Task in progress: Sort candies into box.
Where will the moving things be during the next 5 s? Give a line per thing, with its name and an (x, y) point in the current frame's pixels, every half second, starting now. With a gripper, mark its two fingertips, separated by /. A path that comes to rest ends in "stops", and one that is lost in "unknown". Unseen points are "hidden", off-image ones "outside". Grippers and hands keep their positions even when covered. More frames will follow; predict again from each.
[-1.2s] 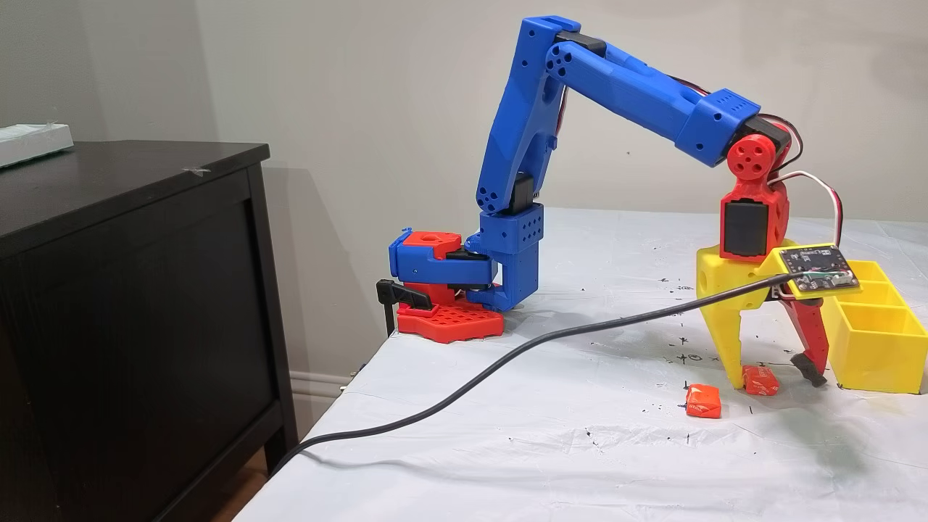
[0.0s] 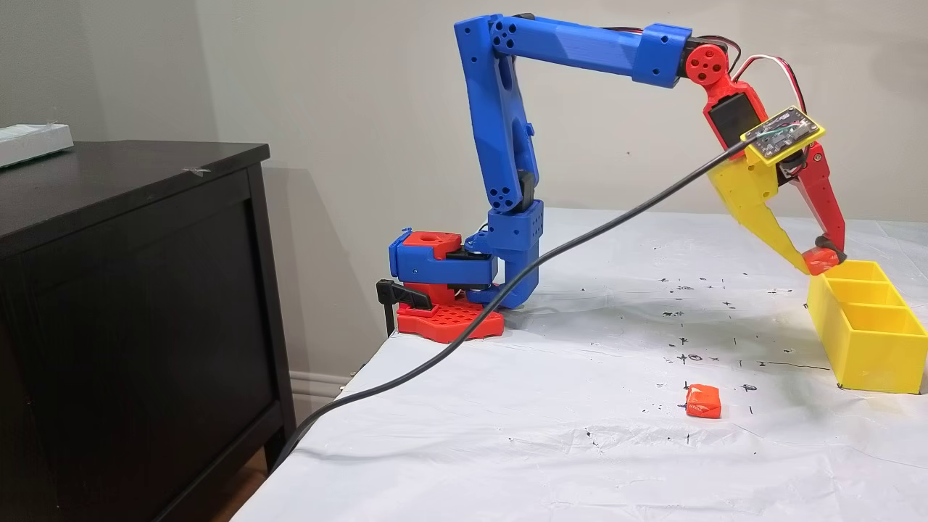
red wrapped candy: (821, 261) (834, 263) (847, 265) hidden hidden hidden hidden hidden hidden hidden hidden
yellow and red gripper: (808, 274)/(840, 261) (821, 277)/(853, 264) (834, 279)/(866, 268) (833, 280)/(896, 257) (818, 280)/(865, 265) (777, 280)/(788, 276) (741, 278)/(753, 274) (713, 312)/(725, 310) (684, 371)/(699, 371) (679, 380)/(754, 381) (677, 396)/(764, 398)

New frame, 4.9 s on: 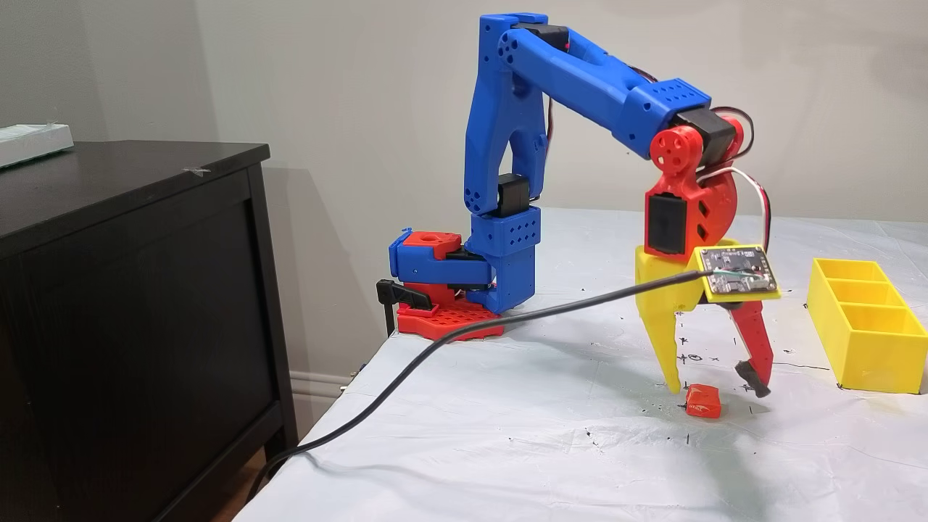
red wrapped candy: (703, 402) (703, 402) (710, 402) (724, 380) (814, 303) (852, 276) (855, 285) (868, 290) hidden hidden hidden
yellow and red gripper: (676, 393)/(763, 396) (682, 406)/(767, 407) (692, 409)/(731, 410) (704, 387)/(743, 388) (797, 312)/(837, 309) (836, 287)/(875, 280) (839, 296)/(878, 289) (840, 299)/(893, 287) (840, 299)/(921, 271) (829, 296)/(878, 283) (767, 285)/(779, 282)

